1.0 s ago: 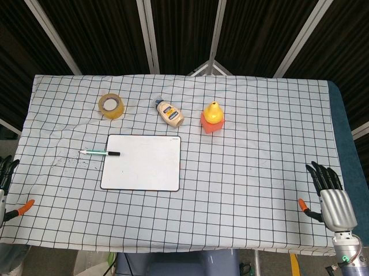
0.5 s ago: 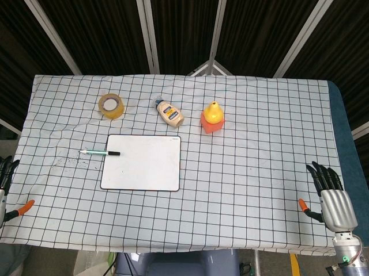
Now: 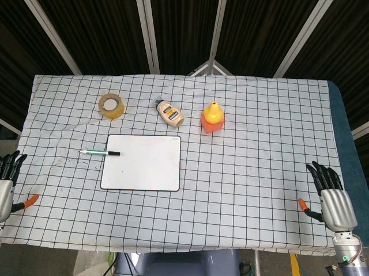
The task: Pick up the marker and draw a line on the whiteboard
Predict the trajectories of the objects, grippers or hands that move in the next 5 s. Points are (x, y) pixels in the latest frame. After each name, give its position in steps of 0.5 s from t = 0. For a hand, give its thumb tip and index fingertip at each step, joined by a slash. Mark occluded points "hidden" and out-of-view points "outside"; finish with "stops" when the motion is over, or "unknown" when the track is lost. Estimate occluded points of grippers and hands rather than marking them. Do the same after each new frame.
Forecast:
green and white marker with black cap: (100, 152) (100, 152) (100, 152) (100, 152) (100, 152) (100, 154) (120, 149) (149, 155) (160, 160) (156, 160) (139, 148)
left robot hand: (38, 195)/(27, 155) (63, 163)/(61, 145) (84, 153)/(85, 141) (99, 153)/(100, 145) (101, 156)/(103, 148) (103, 157)/(104, 151) (123, 153)/(123, 147) (152, 158)/(152, 153) (162, 162)/(161, 157) (158, 163)/(158, 158) (142, 151)/(141, 145)

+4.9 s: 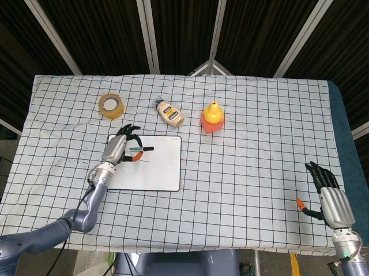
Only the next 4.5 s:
green and white marker with black cap: (140, 150) (138, 140) (163, 154) (171, 156) (167, 161) (151, 173) (133, 170) (106, 159) (94, 158) (98, 161)
left robot hand: (142, 152)/(141, 147) (141, 143)/(140, 138) (165, 156)/(164, 152) (174, 159)/(173, 154) (170, 163)/(169, 159) (153, 176)/(153, 171) (134, 174)/(135, 167) (106, 162)/(106, 155) (96, 161)/(95, 155) (95, 164)/(94, 145)

